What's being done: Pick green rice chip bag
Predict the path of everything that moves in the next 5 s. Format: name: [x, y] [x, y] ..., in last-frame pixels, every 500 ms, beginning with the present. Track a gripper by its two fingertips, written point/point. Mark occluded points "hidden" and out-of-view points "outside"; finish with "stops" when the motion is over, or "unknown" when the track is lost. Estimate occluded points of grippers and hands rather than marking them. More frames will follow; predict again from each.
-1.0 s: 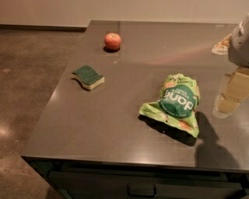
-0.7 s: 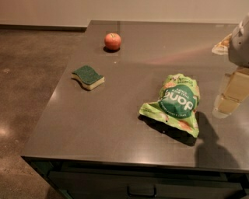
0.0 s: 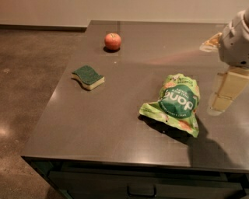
green rice chip bag: [176, 105] [176, 105] [176, 105] [176, 105] [176, 105] [176, 105] [175, 105] [175, 105] [174, 104] [174, 98] [173, 92]
robot gripper: [201, 48]/[212, 113] [181, 48]/[203, 109] [168, 57]/[201, 112] [159, 68]/[202, 116] [156, 75]/[204, 118] [156, 81]/[203, 118] [158, 88]/[198, 118] [160, 94]/[194, 118] [163, 97]/[188, 115] [166, 92]/[184, 110] [164, 84]/[185, 106]

